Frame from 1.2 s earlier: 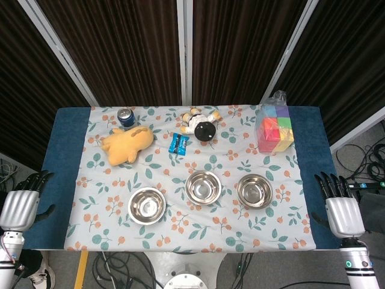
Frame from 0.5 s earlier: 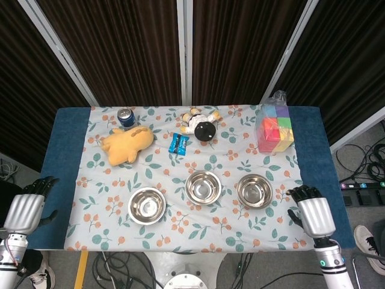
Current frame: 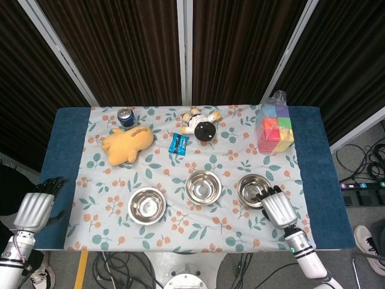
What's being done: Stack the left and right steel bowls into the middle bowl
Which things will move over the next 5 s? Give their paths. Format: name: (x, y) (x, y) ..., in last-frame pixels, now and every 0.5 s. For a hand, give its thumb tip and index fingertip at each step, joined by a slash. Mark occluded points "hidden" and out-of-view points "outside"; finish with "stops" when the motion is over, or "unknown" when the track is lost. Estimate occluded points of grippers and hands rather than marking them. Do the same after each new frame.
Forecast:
steel bowl: (254, 191) (255, 192) (259, 193) (252, 190) (222, 184) (204, 183) (201, 187) stops
left robot hand: (64, 211)/(67, 180) (65, 212)/(68, 180) (67, 214)/(69, 181) (67, 215)/(70, 181) (64, 214)/(66, 180) (60, 216)/(62, 180) (64, 217)/(66, 182) (84, 223)/(92, 192) (116, 229)/(131, 207) (132, 228)/(146, 211) (139, 224)/(151, 212)
right robot hand: (263, 211)/(253, 199) (257, 210)/(250, 196) (255, 210)/(248, 195) (247, 206)/(241, 190) (218, 200)/(211, 184) (202, 198)/(197, 184) (211, 201)/(200, 181) (230, 198)/(209, 165) (244, 189)/(228, 151) (253, 185)/(240, 146) (259, 184)/(247, 145)

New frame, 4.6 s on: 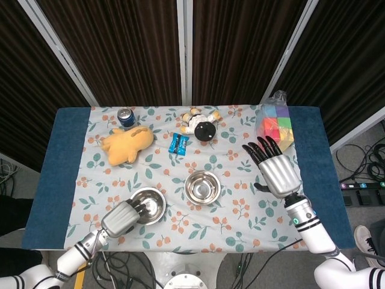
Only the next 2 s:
steel bowl: (147, 206) (148, 205) (156, 202) (176, 192) (197, 188)
left robot hand: (134, 227)/(147, 211) (141, 223)/(152, 212) (147, 218)/(158, 208) (166, 207)/(177, 197) (188, 202)/(197, 193)
right robot hand: (254, 184)/(242, 146) (260, 184)/(248, 145) (263, 180)/(254, 140) (277, 169)/(277, 124) (293, 163)/(299, 116)

